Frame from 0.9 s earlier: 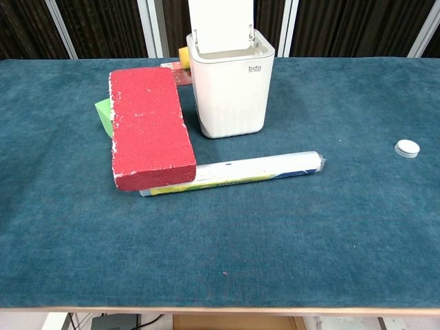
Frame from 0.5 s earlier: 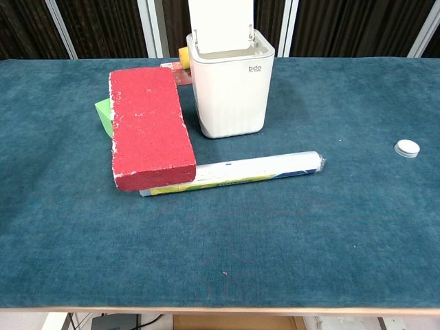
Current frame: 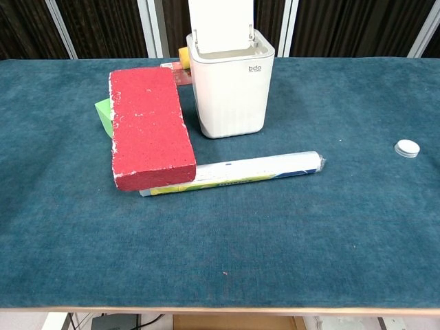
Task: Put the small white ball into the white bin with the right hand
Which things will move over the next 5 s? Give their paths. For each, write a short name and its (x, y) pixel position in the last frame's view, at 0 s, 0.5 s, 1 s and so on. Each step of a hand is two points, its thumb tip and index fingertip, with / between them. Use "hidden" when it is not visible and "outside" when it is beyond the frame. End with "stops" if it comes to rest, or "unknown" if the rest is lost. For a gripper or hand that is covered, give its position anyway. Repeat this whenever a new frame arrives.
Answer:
small white round cap: (407, 148) (407, 148) (407, 148) (407, 148) (407, 148) (406, 145) (405, 119) (394, 23) hidden (266, 28) hidden
right black robot hand: outside outside (406, 147)/(401, 123) (405, 150)/(405, 126) (405, 155)/(411, 136) (402, 153)/(413, 139) (400, 127)/(414, 114) (388, 32)/(402, 22) outside (263, 36)/(274, 19) (250, 49)/(258, 36)

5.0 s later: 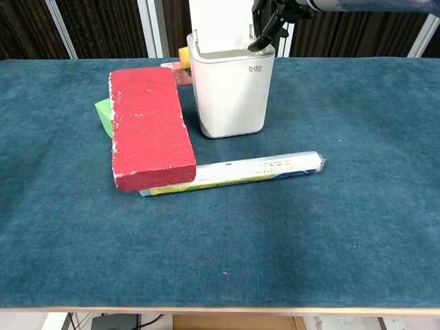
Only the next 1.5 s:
right black robot hand: (250, 49)/(258, 36) (263, 27)/(268, 10) (355, 21)/(361, 0) outside

